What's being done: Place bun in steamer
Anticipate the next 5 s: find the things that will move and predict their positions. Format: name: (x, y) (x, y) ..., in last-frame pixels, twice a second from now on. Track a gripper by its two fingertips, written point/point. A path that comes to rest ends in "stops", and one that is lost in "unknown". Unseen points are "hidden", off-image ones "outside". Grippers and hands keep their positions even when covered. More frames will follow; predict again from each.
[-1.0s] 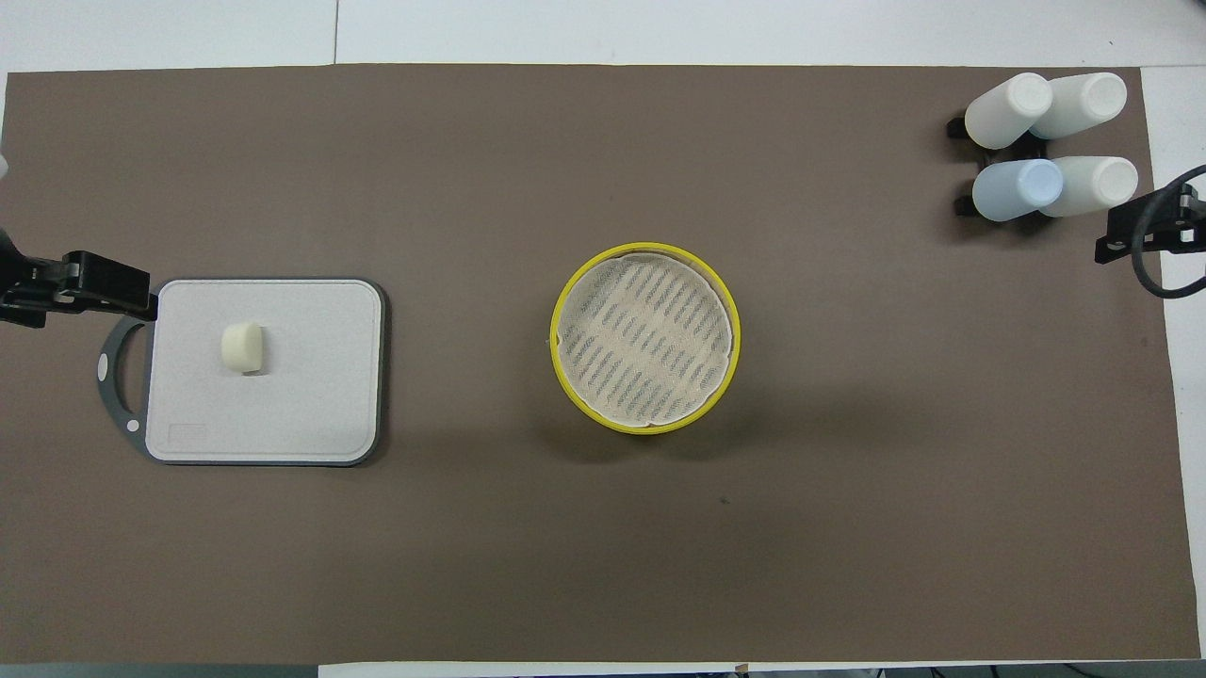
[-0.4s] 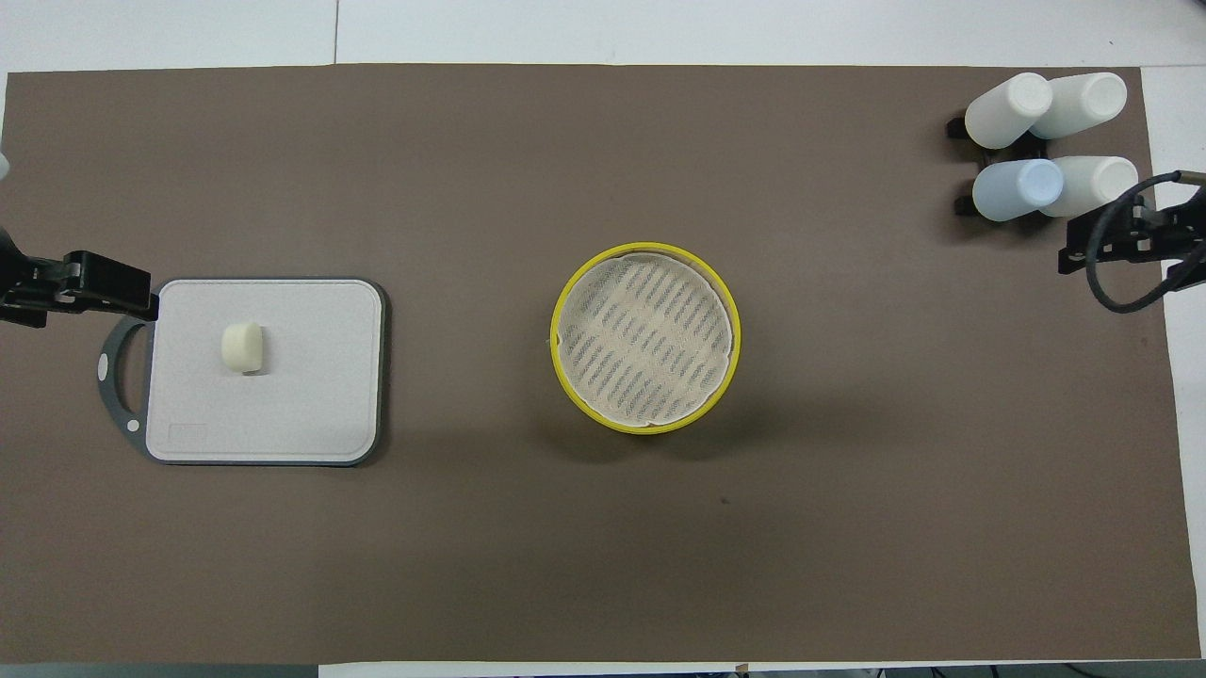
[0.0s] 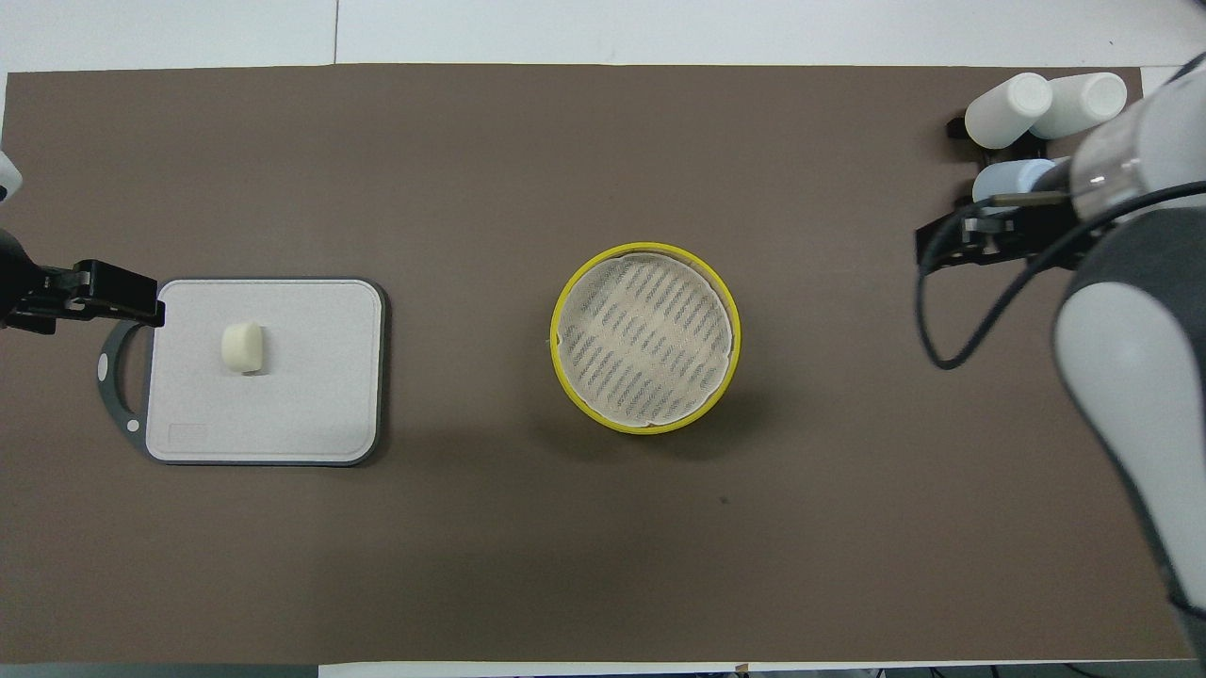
white bun: (243, 347) (243, 347) (243, 347) (243, 347) (243, 346) (239, 345) (269, 310) (575, 301) hidden hidden (612, 315)
yellow-rimmed woven steamer lid: (644, 337) (644, 337) (644, 337) (644, 337) (646, 336) (680, 322) (815, 270) (1038, 256) (1035, 269) (993, 273) (859, 286)
robot's left gripper: (150, 314)/(45, 322) (190, 344)/(105, 352) (246, 336)/(175, 343) (259, 339)/(194, 349) (260, 341)/(215, 348) (247, 337)/(229, 340) (326, 264)/(305, 271) (577, 283)/(556, 293) (619, 307)/(600, 314) (635, 300)/(582, 322) (514, 258)/(440, 291)
robot's right gripper: (1022, 263)/(922, 263) (662, 299)/(580, 290) (588, 308)/(513, 299) (577, 316)/(537, 311) (564, 323)/(549, 321) (578, 317)/(572, 317) (788, 247)/(781, 247) (929, 262)/(921, 262) (927, 276)/(920, 276) (927, 276)/(920, 276) (796, 258)/(789, 258)

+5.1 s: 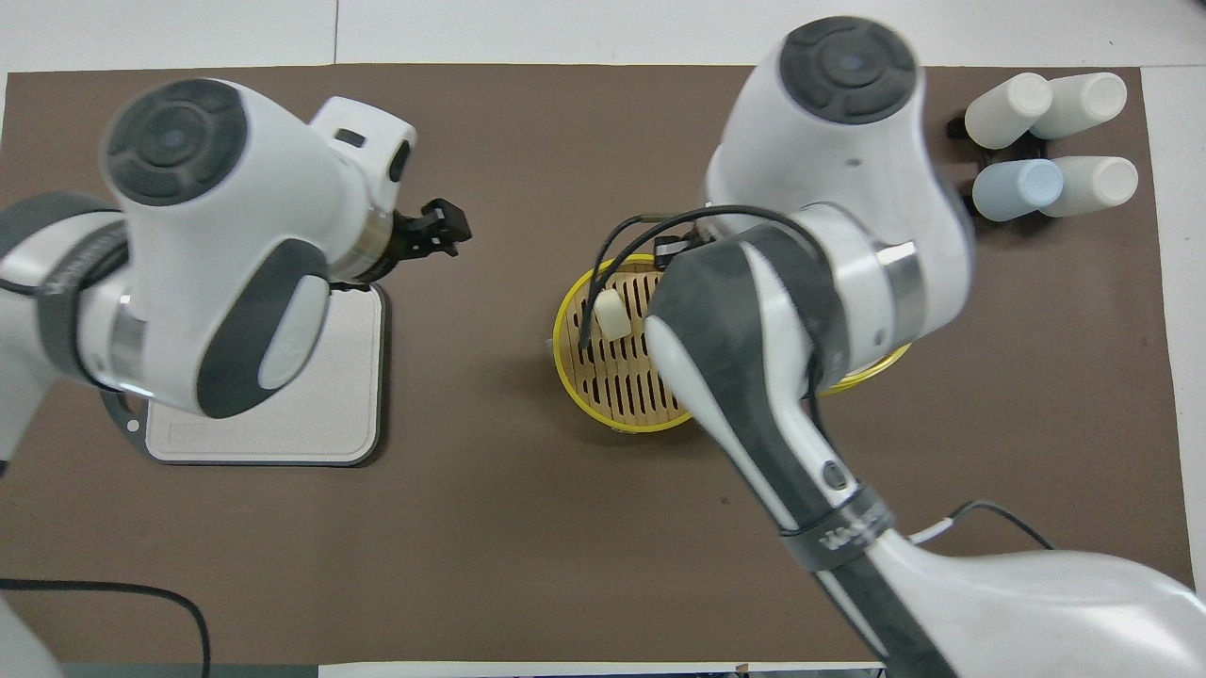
yellow-rimmed woven steamer lid: (822, 290) (665, 320) (646, 322) (643, 333) stops
robot's left gripper: (433, 242)/(353, 276) (209, 278)/(112, 298) (170, 317)/(69, 328) (156, 318)/(53, 328) stops
robot's right gripper: (712, 282)/(705, 281) (573, 314)/(566, 314) (555, 313)/(549, 312) (557, 324)/(551, 324) (559, 329)/(553, 329) (586, 334)/(533, 326) (772, 250)/(691, 229) (1033, 274)/(940, 261) (1078, 301)/(985, 290) (1130, 282)/(1034, 272) (1121, 273)/(1025, 264)

